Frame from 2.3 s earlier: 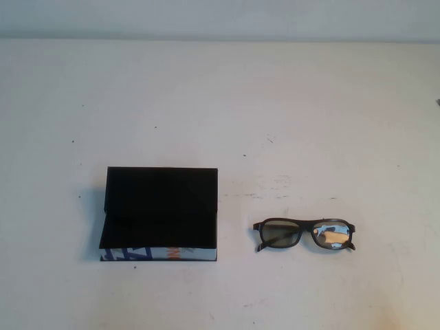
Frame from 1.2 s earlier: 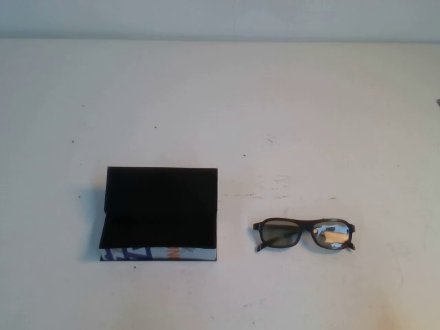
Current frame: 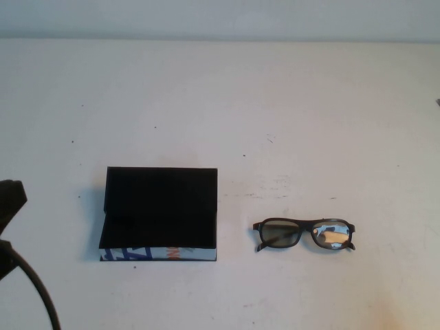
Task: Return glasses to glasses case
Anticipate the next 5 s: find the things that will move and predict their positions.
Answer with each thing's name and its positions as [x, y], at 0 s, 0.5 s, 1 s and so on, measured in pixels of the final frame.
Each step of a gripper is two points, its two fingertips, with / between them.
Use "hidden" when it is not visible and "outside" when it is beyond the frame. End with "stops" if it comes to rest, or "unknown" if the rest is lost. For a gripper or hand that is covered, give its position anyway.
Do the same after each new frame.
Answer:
robot's left gripper: [24, 195]/[24, 195] [45, 190]/[45, 190] [92, 194]/[92, 194] [96, 200]/[96, 200] [109, 204]/[109, 204] [115, 206]/[115, 206] [120, 209]/[120, 209] stops
robot's right gripper: outside outside outside [428, 315]/[428, 315] [377, 257]/[377, 257] [318, 220]/[322, 207] [308, 231]/[312, 204] [312, 244]/[315, 218] [316, 238]/[315, 212] [312, 249]/[311, 219] [308, 248]/[307, 219]

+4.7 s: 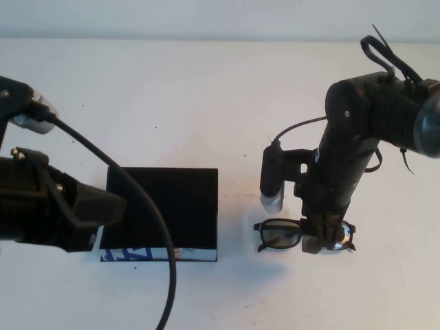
black-framed glasses: [305, 234] [305, 234] [305, 237] [307, 245] [307, 245] [307, 245] [307, 245] [307, 245] [309, 244] [309, 213] [265, 200]
robot's left gripper: [122, 210]/[122, 210] [122, 210]/[122, 210] [122, 211]/[122, 211] [122, 211]/[122, 211] [123, 211]/[123, 211] [123, 212]/[123, 212] [124, 212]/[124, 212] [124, 213]/[124, 213] [124, 213]/[124, 213] [124, 213]/[124, 213] [107, 210]/[107, 210]
robot's right gripper: [310, 251]/[309, 221] [308, 250]/[307, 220] [308, 252]/[307, 227] [311, 241]/[311, 235] [307, 243]/[306, 222] [305, 253]/[305, 228] [305, 259]/[304, 236] [304, 255]/[304, 242] [307, 249]/[307, 245] [306, 222]/[306, 219] [265, 190]/[265, 186]

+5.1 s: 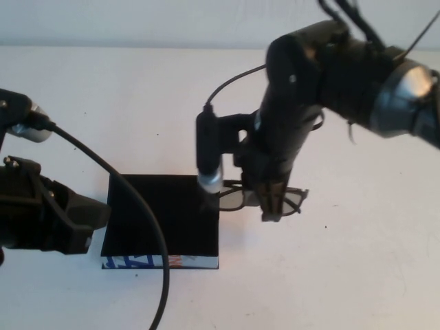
black-framed glasses: [254, 198] [209, 213] [194, 216] [182, 218] [167, 221] [167, 233] [166, 236] stops
robot's left gripper: [106, 209]/[106, 209] [99, 210]/[99, 210] [41, 198]/[41, 198] [43, 200]/[43, 200] [43, 200]/[44, 200] [44, 200]/[44, 200] [45, 200]/[45, 200] [48, 201]/[48, 201] [74, 219]/[74, 219] [122, 283]/[122, 283] [138, 285]/[138, 285]
robot's right gripper: [250, 195]/[250, 191] [202, 216]/[201, 212] [187, 209]/[187, 205] [180, 223]/[179, 219] [162, 221]/[161, 218] [161, 234]/[161, 230] [160, 236]/[159, 233] [161, 247]/[159, 225] [171, 203]/[170, 187] [223, 155]/[223, 155] [190, 142]/[190, 142]

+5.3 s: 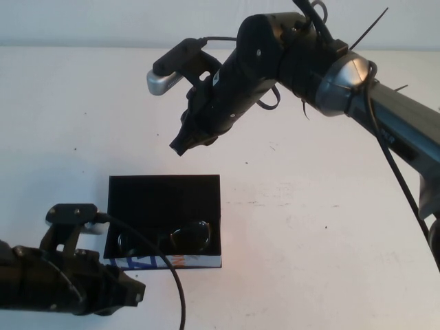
robot's left gripper: [143, 285]/[143, 285] [131, 268]/[131, 268] [135, 270]/[135, 270] [130, 259]/[130, 259] [130, 258]/[130, 258] [131, 253]/[131, 253] [131, 253]/[131, 253] [131, 253]/[131, 253] [131, 253]/[131, 253] [129, 252]/[129, 252] [146, 264]/[146, 264]
robot's right gripper: [185, 137]/[186, 137] [184, 143]/[184, 143] [189, 139]/[189, 139] [186, 149]/[186, 149] [190, 171]/[190, 171] [173, 165]/[173, 165] [154, 173]/[154, 173] [144, 168]/[144, 168] [173, 161]/[173, 161] [183, 176]/[183, 176] [210, 163]/[210, 163]

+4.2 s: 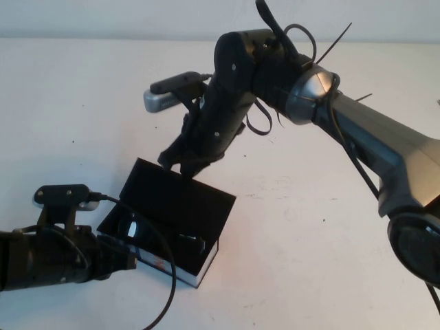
black-framed glasses: [162, 236] [162, 236] [162, 237] [165, 232] [168, 225] [167, 222] [167, 221] hidden hidden hidden hidden
black glasses case: [169, 221] [169, 221] [169, 221] [169, 217] [170, 211] [168, 212] [165, 220] [163, 222] stops
robot's left gripper: [130, 253]/[130, 253] [132, 253]/[132, 253] [155, 272]/[155, 272] [166, 260]/[166, 260] [165, 246]/[165, 246] [144, 254]/[144, 254] [150, 254]/[150, 254] [139, 225]/[139, 225] [111, 185]/[111, 185] [122, 196]/[122, 196] [123, 183]/[123, 183]
robot's right gripper: [186, 179]/[186, 179] [194, 171]/[194, 171] [210, 163]/[210, 163] [209, 166]/[209, 165] [186, 171]/[187, 171] [181, 174]/[181, 174] [160, 189]/[160, 189] [155, 199]/[155, 199] [143, 211]/[143, 211] [145, 225]/[145, 225] [149, 220]/[149, 220]

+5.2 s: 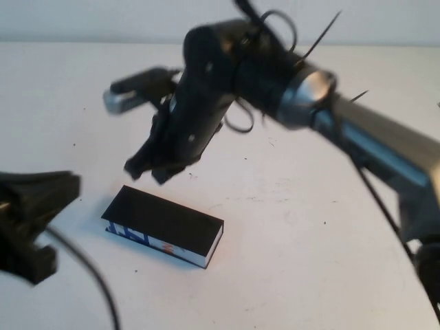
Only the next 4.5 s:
robot's left gripper: [76, 182]/[77, 182] outside outside outside stops
robot's right gripper: [159, 176]/[159, 176] [261, 131]/[261, 131] [417, 216]/[417, 216] outside outside outside outside outside outside outside

